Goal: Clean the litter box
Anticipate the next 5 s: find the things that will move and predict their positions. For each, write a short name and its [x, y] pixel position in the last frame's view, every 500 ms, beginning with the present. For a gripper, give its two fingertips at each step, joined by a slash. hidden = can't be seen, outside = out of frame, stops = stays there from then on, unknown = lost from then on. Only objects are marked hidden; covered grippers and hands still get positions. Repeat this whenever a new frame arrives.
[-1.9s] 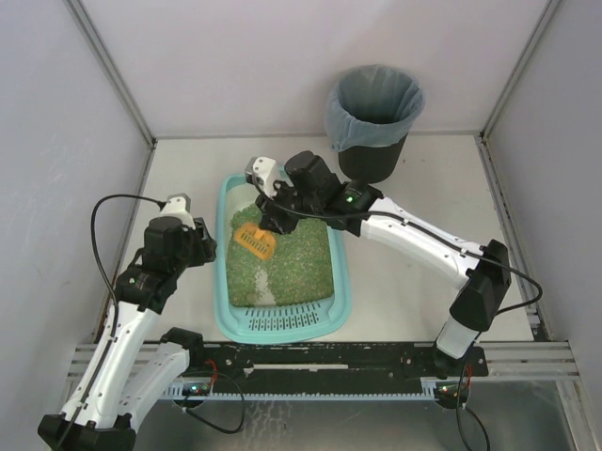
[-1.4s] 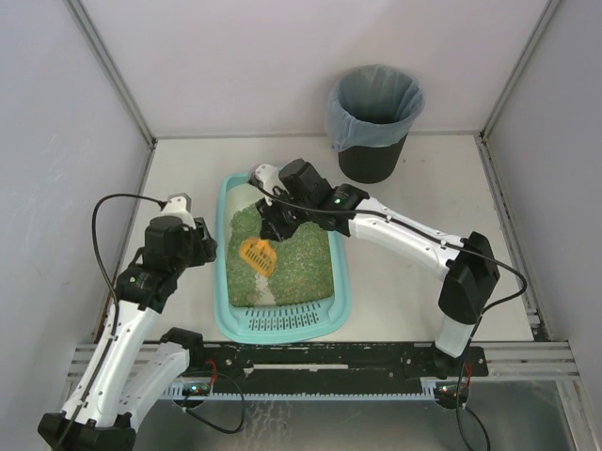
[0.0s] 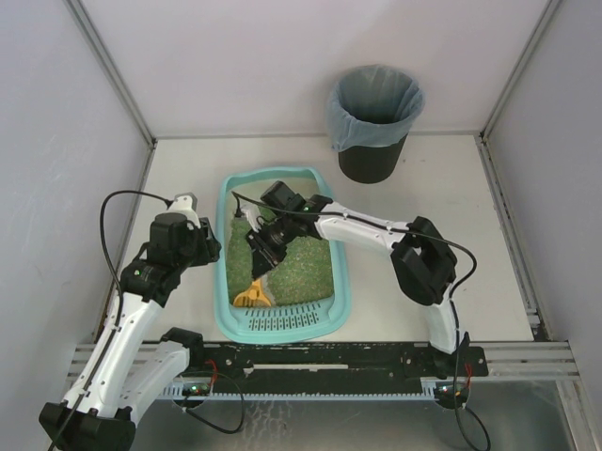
orange slotted scoop: [254, 290] [271, 239] [284, 210] [263, 280] [277, 287] [284, 248] [291, 209] [285, 220] [289, 254] [279, 259] [268, 265]
grey-green litter clump: hidden [267, 266] [267, 266] hidden hidden hidden [267, 266] [267, 266] [266, 267] [258, 270] [251, 273]
robot's left gripper: [205, 246]/[220, 244] [205, 246]/[220, 244] [206, 246]/[220, 244] [206, 246]/[220, 244] [206, 246]/[220, 244] [206, 246]/[220, 244] [206, 246]/[220, 244] [207, 246]/[221, 245] [218, 249]/[231, 248] stops
robot's right gripper: [253, 279]/[254, 277] [261, 222]/[264, 220] [288, 194]/[291, 192] [263, 263]/[264, 261] [274, 275]/[274, 272] [287, 262]/[288, 259] [287, 200]/[290, 197] [288, 202]/[291, 200] [294, 235]/[297, 235] [278, 252]/[281, 253] [261, 253]/[263, 254]

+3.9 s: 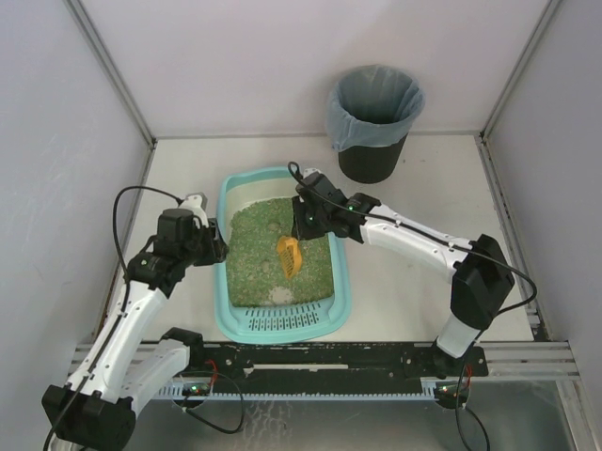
orange slotted scoop: [292, 253] [281, 258] [270, 264] [259, 270] [266, 268] [275, 258] [290, 250] [295, 248] [296, 246] [295, 242] [288, 240]
grey-green litter clump: [267, 266] [260, 269] [252, 272] [245, 275] [252, 274] [261, 263] [274, 253] [282, 250] [285, 248] [276, 254] [277, 254]
robot's left gripper: [215, 249]/[229, 248] [220, 250]/[231, 250] [220, 250]/[230, 250] [219, 250]/[230, 250] [218, 249]/[229, 249] [214, 247]/[226, 247] [207, 244]/[220, 243] stops
robot's right gripper: [295, 234]/[298, 233] [283, 249]/[287, 250] [262, 254]/[265, 255] [269, 257]/[271, 258] [281, 258]/[283, 259] [291, 247]/[293, 248] [314, 239]/[315, 240] [326, 239]/[327, 240] [326, 238]/[327, 240] [322, 236]/[322, 237] [319, 234]/[319, 235]

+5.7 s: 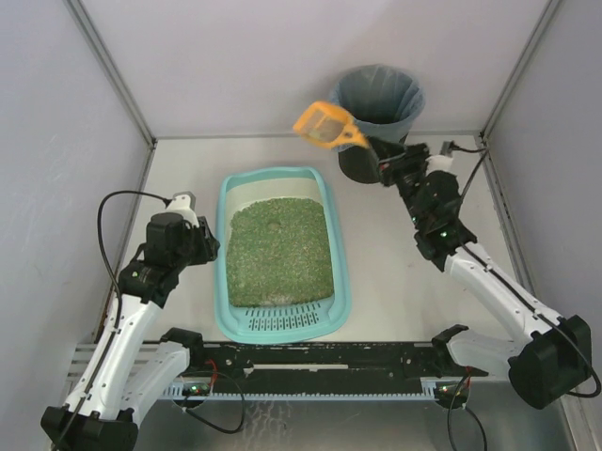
orange slotted scoop: [334, 129] [407, 91] hidden hidden hidden [293, 210] [296, 218] [280, 219] [264, 232] [255, 246] [269, 244]
grey-green litter clump: [325, 134] [392, 94] hidden hidden hidden hidden hidden hidden hidden hidden hidden
grey-green litter clump: [274, 226] [274, 226] [274, 226] [274, 226] [274, 226] [274, 226] [273, 226] [262, 225] [250, 236] [243, 248] [256, 245]
robot's right gripper: [369, 136]/[369, 138] [432, 98]/[432, 101] [416, 84]/[419, 85] [380, 77]/[384, 76] [324, 135]/[327, 134] [297, 199]/[301, 198] [303, 201]/[307, 201] [287, 203]/[290, 203] [260, 215]/[262, 216] [262, 230]/[264, 231] [285, 226]/[287, 228]

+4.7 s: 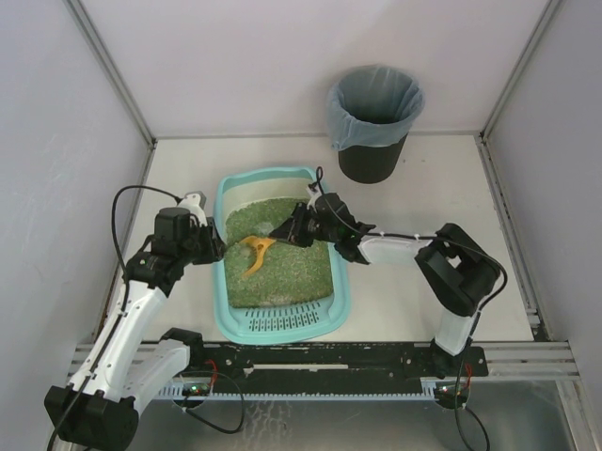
orange slotted scoop: [258, 250] [280, 239] [293, 231] [294, 228] [289, 227] [284, 230] [284, 231] [284, 228] [300, 185] [365, 116] [406, 94]
grey-green litter clump: [245, 251] [266, 239] [278, 228] [277, 224] [272, 225] [270, 229] [269, 236] [272, 238] [291, 192] [355, 121] [385, 101]
robot's right gripper: [271, 234]/[273, 235] [296, 226]/[297, 227] [317, 221]/[318, 222] [319, 221]/[319, 223] [319, 218]/[319, 220] [310, 219]/[311, 221] [315, 219]/[316, 221] [315, 223]/[316, 224] [330, 191]/[330, 193] [403, 110]/[403, 113] [424, 91]/[427, 93]

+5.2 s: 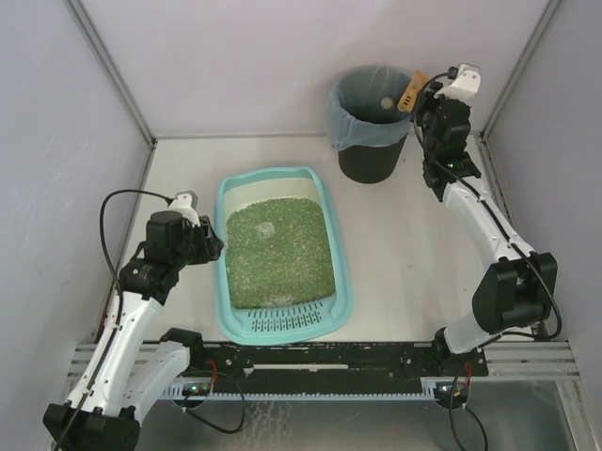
orange slotted scoop: [416, 94] [369, 92] [317, 172] [307, 231] [314, 247] [314, 256] [300, 247] [287, 221] [295, 217] [313, 225] [308, 226]
robot's left gripper: [209, 244]/[223, 243] [209, 244]/[223, 242] [209, 243]/[222, 242] [205, 243]/[219, 241] [194, 241]/[208, 239] stops
robot's right gripper: [421, 91]/[425, 92] [383, 93]/[388, 92] [317, 182]/[320, 180] [301, 210]/[305, 209] [309, 229]/[313, 228] [300, 239]/[304, 238] [298, 227]/[302, 227] [294, 207]/[297, 207] [289, 196]/[293, 196] [307, 204]/[311, 203] [296, 204]/[299, 203]

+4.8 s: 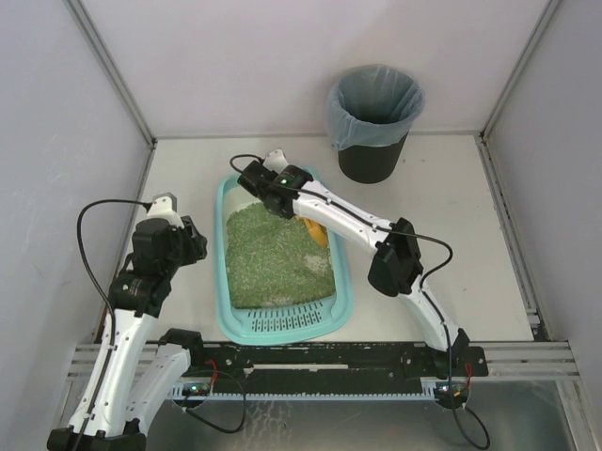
orange slotted scoop: [312, 227] [299, 223] [286, 221] [279, 229] [279, 252] [281, 282] [275, 279] [275, 250] [293, 208] [291, 213] [291, 231]
robot's right gripper: [302, 205]/[305, 204] [286, 205]/[290, 203] [275, 206]/[279, 205] [286, 199]/[290, 198] [274, 236]/[276, 233] [275, 273]/[275, 271] [270, 278]/[270, 276] [265, 237]/[266, 234] [287, 192]/[290, 189] [288, 194]/[292, 192] [291, 212]/[294, 212]

